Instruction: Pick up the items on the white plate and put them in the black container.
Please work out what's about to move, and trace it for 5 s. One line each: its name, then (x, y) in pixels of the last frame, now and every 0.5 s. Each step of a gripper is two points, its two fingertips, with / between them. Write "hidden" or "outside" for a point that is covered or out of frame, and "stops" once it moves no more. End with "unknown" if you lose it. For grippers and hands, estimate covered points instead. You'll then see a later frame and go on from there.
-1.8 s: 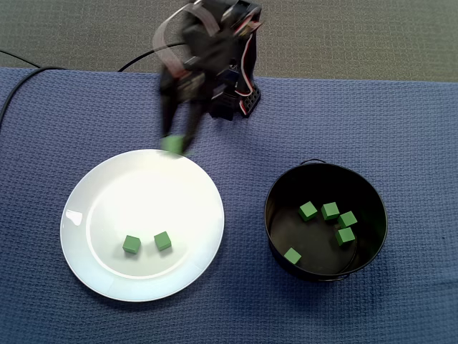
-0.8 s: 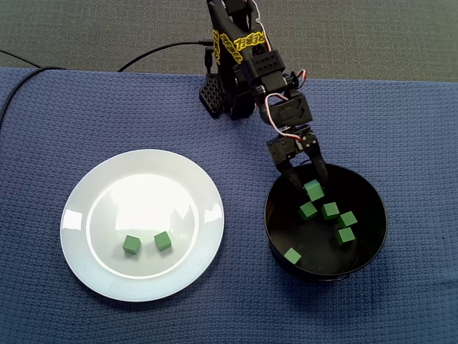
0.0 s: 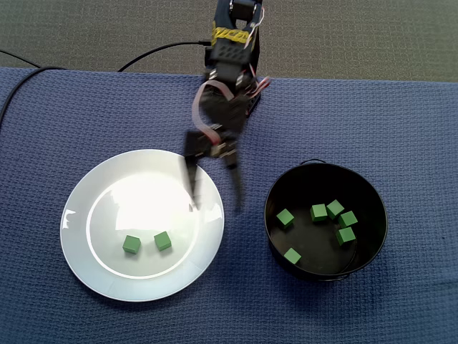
green cube: (162, 241) (162, 241) (162, 241) (162, 241) (162, 241) (160, 241) (155, 242) (147, 231) (276, 164) (319, 181) (318, 210)
gripper: (196, 212)/(221, 217) (158, 220)/(180, 228) (146, 226)/(169, 231) (142, 238)/(164, 243) (148, 248)/(168, 251) (148, 249)/(155, 250) (146, 249)/(149, 250) (126, 243)/(128, 244) (264, 166)/(267, 166) (319, 191)/(322, 190) (296, 218)/(301, 217)

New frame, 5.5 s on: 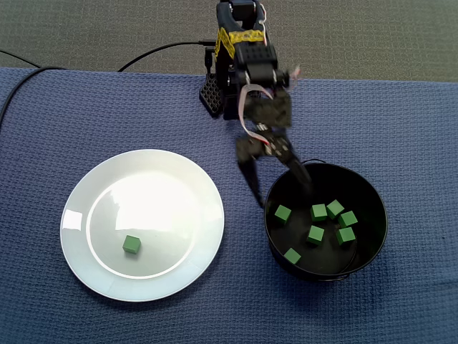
green cube: (132, 244) (132, 244) (132, 245) (133, 246) (133, 247) (131, 247) (125, 248) (153, 229) (181, 210) (208, 191) (316, 176)
gripper: (265, 211)/(297, 211) (112, 207)/(138, 224) (93, 225)/(115, 242) (100, 236)/(123, 252) (104, 237)/(126, 253) (109, 238)/(124, 248) (111, 241)/(120, 247) (112, 243)/(114, 245) (102, 242)/(104, 244) (196, 194)/(199, 194) (321, 172)/(324, 171)

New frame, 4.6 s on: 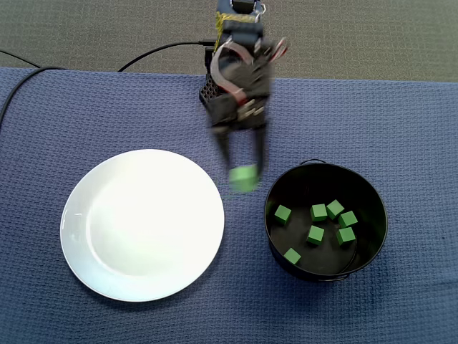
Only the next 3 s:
green cube: (243, 178) (334, 176) (331, 220) (329, 222) (326, 225) stops
gripper: (234, 182)/(237, 182) (325, 180)/(327, 179) (321, 201)/(335, 201) (260, 156)/(275, 155) (227, 139)/(227, 139) (226, 145)/(226, 145) (226, 145)/(226, 145)

